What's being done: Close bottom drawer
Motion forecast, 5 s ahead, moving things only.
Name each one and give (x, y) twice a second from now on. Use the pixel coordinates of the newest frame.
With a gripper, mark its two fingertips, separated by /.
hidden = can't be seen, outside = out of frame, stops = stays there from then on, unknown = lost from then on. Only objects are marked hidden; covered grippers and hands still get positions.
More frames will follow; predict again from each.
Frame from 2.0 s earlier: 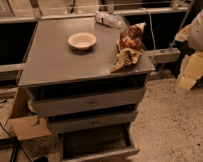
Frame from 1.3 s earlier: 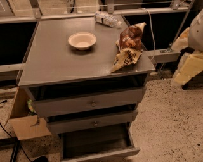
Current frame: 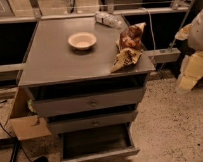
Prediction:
robot gripper with yellow padded fingers: (176, 38)/(180, 92) (175, 42)/(178, 89) (171, 54)/(171, 78) (171, 62)/(170, 68) (171, 63)/(171, 66) (171, 63)/(171, 66) (171, 63)/(171, 66) (173, 48)/(175, 83) (174, 44)/(177, 88) (170, 58)/(171, 85) (163, 83)/(163, 87)

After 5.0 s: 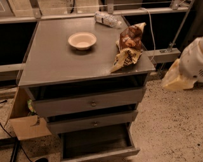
robot gripper with yellow padded fingers: (163, 83)/(163, 87) (155, 101)/(155, 104) (143, 122)/(143, 125) (142, 125)/(142, 128) (139, 132)/(139, 135) (136, 141)/(136, 144) (134, 143)/(134, 146) (133, 144)/(133, 148) (133, 147)/(133, 150) (132, 149)/(132, 152) (129, 155)/(129, 158)

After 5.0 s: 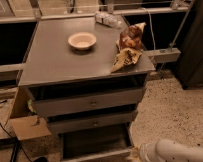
robot gripper with yellow padded fingers: (129, 155)/(129, 158) (128, 157)/(128, 159) (128, 158)/(128, 160) (127, 158)/(127, 160) (125, 158)/(125, 161) (123, 159)/(123, 161) (121, 160)/(121, 161) (119, 159)/(119, 161) (118, 158)/(118, 160) (116, 155)/(116, 157) (116, 153)/(116, 155)

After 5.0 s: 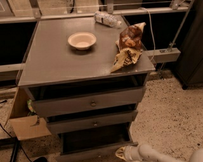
grey wooden drawer with knob: (96, 141) (96, 139) (95, 136) (95, 136) (95, 135) (95, 134) (95, 133) stops
robot gripper with yellow padded fingers: (116, 153)/(116, 155) (114, 149)/(114, 151) (112, 144)/(112, 146) (112, 143)/(112, 146) (112, 141)/(112, 143) (111, 138)/(111, 140) (110, 135)/(110, 138) (110, 136)/(110, 138) (111, 136)/(111, 138) (112, 138)/(112, 140) (114, 145)/(114, 147)

